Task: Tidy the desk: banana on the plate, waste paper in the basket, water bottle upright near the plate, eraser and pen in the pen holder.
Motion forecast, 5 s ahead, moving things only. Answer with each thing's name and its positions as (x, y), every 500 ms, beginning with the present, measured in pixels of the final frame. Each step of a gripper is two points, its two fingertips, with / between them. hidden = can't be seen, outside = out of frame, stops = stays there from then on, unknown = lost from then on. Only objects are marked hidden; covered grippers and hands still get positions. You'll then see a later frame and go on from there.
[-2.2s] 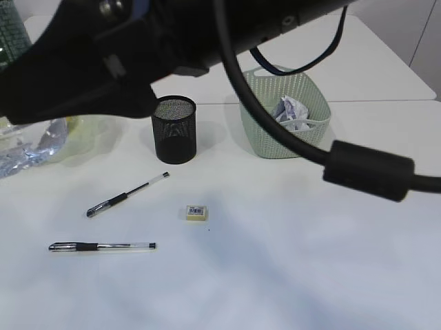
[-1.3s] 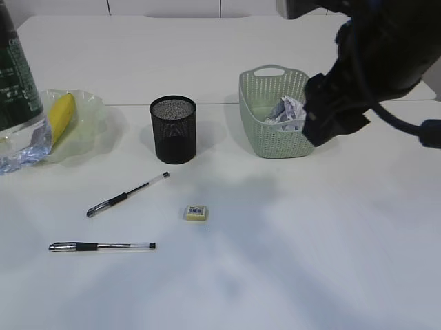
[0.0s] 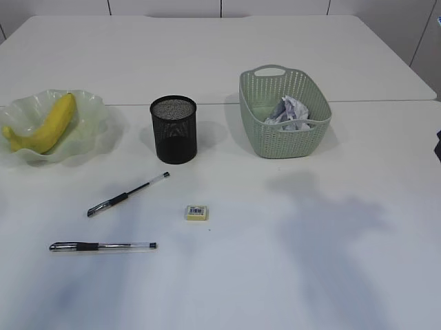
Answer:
clear water bottle with green label: hidden hidden (40, 135) (53, 135) (57, 134) (58, 132) (57, 133) (51, 144) (45, 155) (41, 159) (38, 160)
robot's left gripper: outside outside (44, 110)/(62, 118) (73, 136)/(86, 146) (81, 116)/(93, 124) (84, 109)/(94, 122) (78, 127)/(86, 139) (72, 143)/(80, 155) (60, 151)/(68, 163) stops
robot's right gripper: outside outside outside outside outside outside outside outside (437, 161)/outside (435, 158)/outside (435, 158)/outside

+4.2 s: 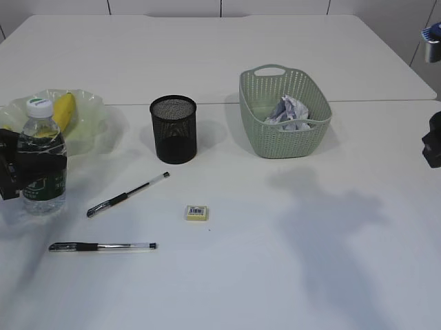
clear water bottle with green label: (43, 158) (40, 159) (37, 161) stops
robot's left gripper: (60, 151)/(69, 164) (60, 151)/(70, 164) (59, 148)/(71, 166) (57, 143)/(71, 162) (54, 135)/(69, 155) (43, 106)/(60, 128) (32, 79)/(51, 101) outside/(10, 26) (1, 103)/(26, 112) outside outside
robot's right gripper: (435, 159)/outside (435, 158)/outside (435, 158)/outside (437, 157)/outside (439, 159)/outside (440, 160)/outside outside (436, 166)/outside (429, 166)/outside (372, 175)/(407, 156) (279, 165)/(308, 145)

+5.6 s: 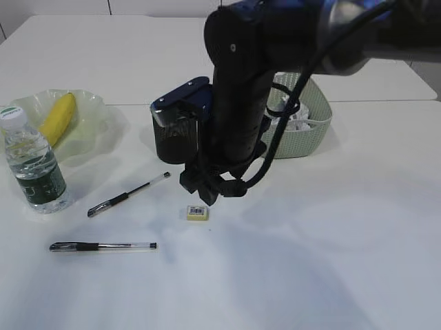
small yellow eraser: (196, 212) (196, 212) (196, 212) hidden hidden hidden hidden hidden hidden (192, 221) (188, 210)
robot's right gripper: (208, 198)/(232, 177) (201, 208)/(217, 183) (197, 215)/(202, 188) (185, 213)/(189, 185) (189, 224)/(192, 197) (194, 222)/(197, 197) (194, 224)/(197, 200) (193, 225)/(196, 205) (192, 230)/(195, 213) (193, 227)/(194, 218) (190, 216)/(192, 207)

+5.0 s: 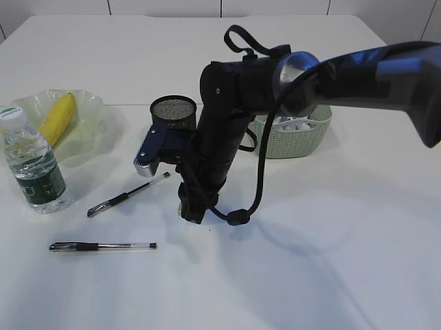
small yellow eraser: (188, 210) (187, 154) (187, 98) (182, 88) (175, 92) hidden hidden hidden hidden hidden hidden
robot's right gripper: (190, 216)/(192, 207) (193, 153)/(197, 146) (186, 97)/(192, 91) (180, 99)/(185, 94) (173, 102)/(179, 97) (173, 95)/(186, 85) (171, 96)/(186, 85) (178, 100)/(194, 89) (229, 114)/(248, 105) (202, 121)/(219, 107) (132, 201)/(141, 177)

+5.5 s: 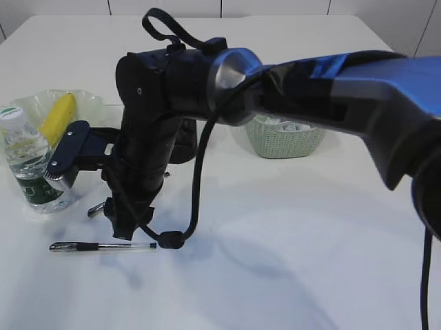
robot's right gripper: (125, 231)/(131, 207) (113, 239)/(119, 216) (115, 252)/(121, 231) (115, 251)/(120, 231) (122, 253)/(127, 233) (140, 252)/(143, 236) (144, 250)/(147, 233) (144, 251)/(147, 235) (142, 251)/(144, 240) (143, 247)/(143, 244) (144, 248)/(145, 246)

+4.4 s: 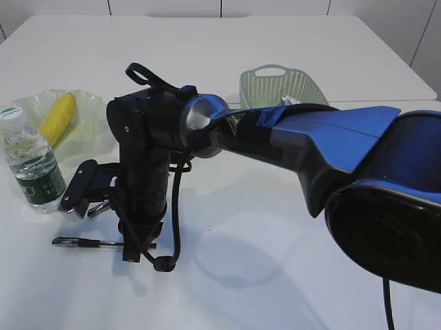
clear pen with black grip: (104, 243) (106, 244) (102, 232) (95, 205) (136, 135) (163, 89) (146, 64) (104, 24) (90, 4) (94, 10) (90, 7)
robot's left gripper: outside outside outside outside outside outside (24, 53)/(34, 44) outside outside outside outside
robot's right gripper: (143, 247)/(144, 243) (143, 247)/(144, 244) (141, 245)/(141, 243) (133, 214)/(135, 212) (162, 136)/(163, 134) (204, 117)/(205, 116) (189, 106)/(191, 105) (145, 67)/(147, 66) (97, 12)/(100, 12) outside outside

